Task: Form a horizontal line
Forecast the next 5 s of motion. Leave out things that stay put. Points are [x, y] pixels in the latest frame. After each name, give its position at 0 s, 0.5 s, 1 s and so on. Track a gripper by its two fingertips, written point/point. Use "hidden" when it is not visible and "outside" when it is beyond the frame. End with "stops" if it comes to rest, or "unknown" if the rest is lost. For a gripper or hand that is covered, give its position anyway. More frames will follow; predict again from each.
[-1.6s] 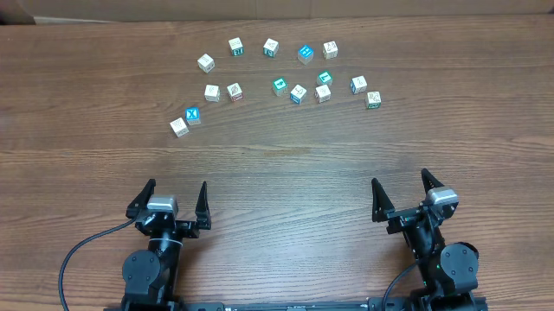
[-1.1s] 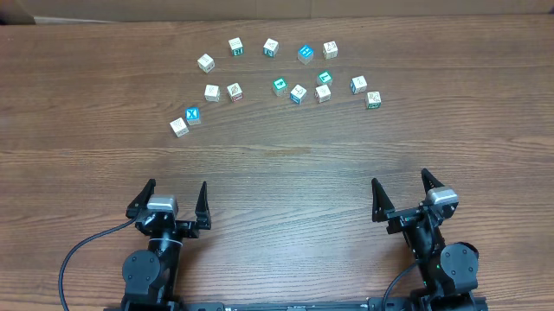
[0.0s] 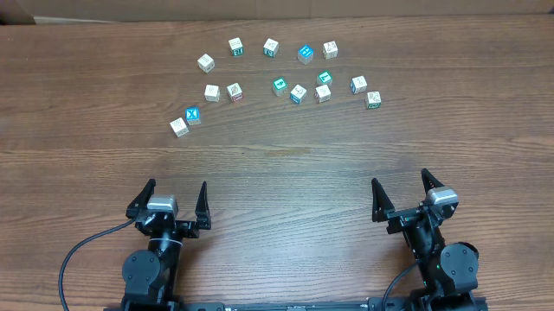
robot's right gripper: [377, 179]/[421, 170] [377, 179]/[421, 170] [377, 179]/[421, 170] [377, 179]/[421, 170] [377, 179]/[420, 170] [377, 179]/[420, 170] [377, 179]/[420, 171] [379, 187]/[420, 181] [394, 177]/[438, 166] [397, 104]/[448, 100] outside

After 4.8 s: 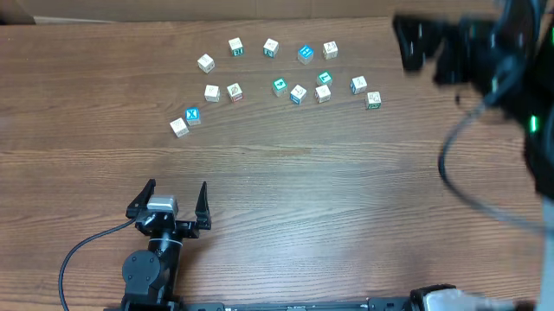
robot's right gripper: [400, 8]/[457, 10] outside outside [330, 18]/[369, 18] [324, 58]/[360, 58] [299, 69]/[326, 67] [313, 68]/[332, 65] [315, 80]/[334, 77] [316, 80]/[333, 78] [320, 76]/[333, 74] [325, 74]/[332, 73]

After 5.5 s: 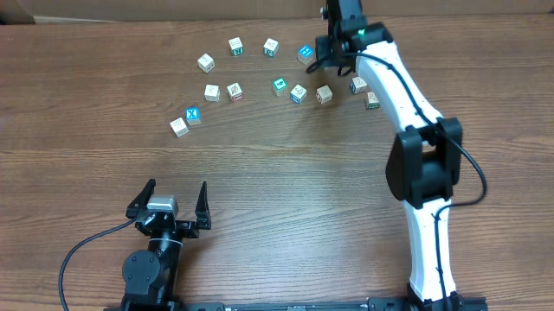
robot's right gripper: [325, 51]/[333, 50] [268, 76]/[277, 76] [247, 120]/[255, 120] [256, 128]/[264, 128] [258, 126]/[266, 127] [258, 127]/[266, 127] [257, 129]/[265, 130] [254, 131]/[266, 131] [246, 115]/[265, 113] [265, 43]/[290, 40] [320, 65]/[342, 66]

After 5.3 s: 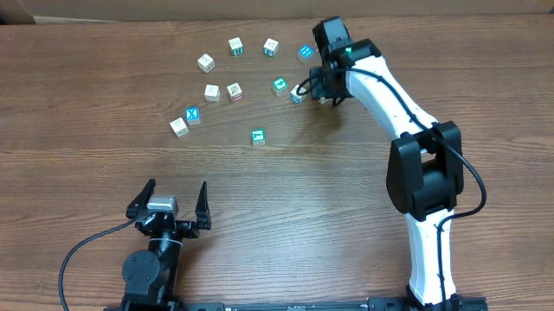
robot's right gripper: [317, 90]/[338, 89] [315, 94]/[331, 91] [319, 93]/[338, 89] [319, 92]/[337, 89] [318, 92]/[334, 90] [320, 93]/[331, 92] [318, 96]/[333, 94] [322, 95]/[329, 94] [320, 81]/[327, 80] [253, 109]/[260, 109] [232, 132]/[240, 131]

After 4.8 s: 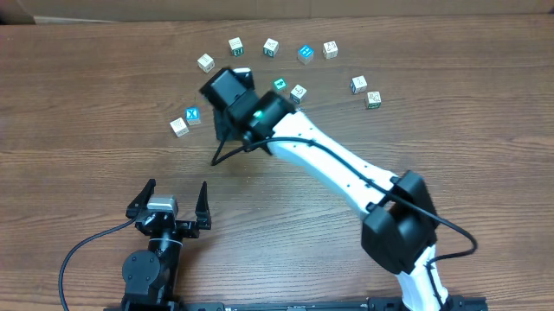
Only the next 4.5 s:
robot's right gripper: [230, 123]/[238, 122] [237, 141]/[244, 140] [236, 142]/[243, 141] [233, 142]/[247, 140] [223, 132]/[239, 130] [220, 135]/[220, 135] [230, 152]/[230, 152] [233, 144]/[233, 144] [235, 142]/[236, 142] [234, 140]/[236, 139]

